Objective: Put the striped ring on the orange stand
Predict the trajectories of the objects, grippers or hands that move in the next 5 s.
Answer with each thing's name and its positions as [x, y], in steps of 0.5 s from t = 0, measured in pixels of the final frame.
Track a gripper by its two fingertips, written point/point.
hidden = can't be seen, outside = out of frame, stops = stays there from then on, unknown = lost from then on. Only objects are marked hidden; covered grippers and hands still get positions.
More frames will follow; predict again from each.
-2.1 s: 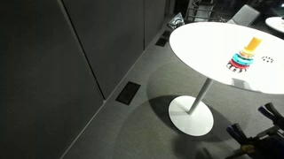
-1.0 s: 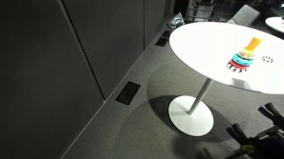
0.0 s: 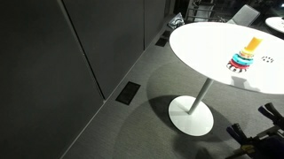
gripper: outside outside outside outside outside outside outside outside/[281, 15] outside/[270, 32] [282, 45]/[265, 43] [280, 46]/[263, 44]

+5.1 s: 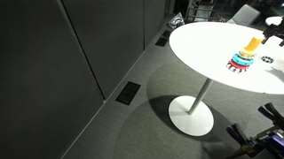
gripper: [280, 46]/[263, 44] [278, 50]/[262, 48] [278, 57]/[262, 55] [276, 59]/[260, 57] [274, 60]/[259, 58] [270, 57]/[261, 55] [264, 50]/[263, 50] [269, 53]/[259, 52] [274, 57]/[258, 55] [275, 62]/[259, 60] [277, 63]/[260, 61]

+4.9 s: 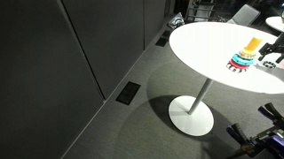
black and white striped ring: [269, 64] [269, 64] [267, 59] [266, 54] [265, 48] [268, 37] [270, 26] [268, 26] [262, 28] [259, 32] [260, 34]
gripper: [276, 63]/[260, 61] [276, 65]/[259, 63] [272, 65]/[259, 64] [270, 61]/[259, 60] [269, 49]/[257, 48] [272, 35]/[260, 34] [275, 27]/[263, 26] [273, 27]/[261, 25] [267, 29]/[255, 27] [263, 34]/[252, 32] [264, 36]/[252, 34]

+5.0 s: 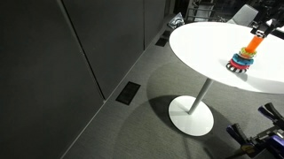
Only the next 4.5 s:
black and white striped ring: [260, 34] [254, 37] [251, 45] [250, 50] stops
gripper: [264, 36]/[252, 34] [260, 38]/[249, 36] [257, 39]/[243, 39] [266, 39]/[248, 38] outside/[276, 39] outside outside outside outside outside

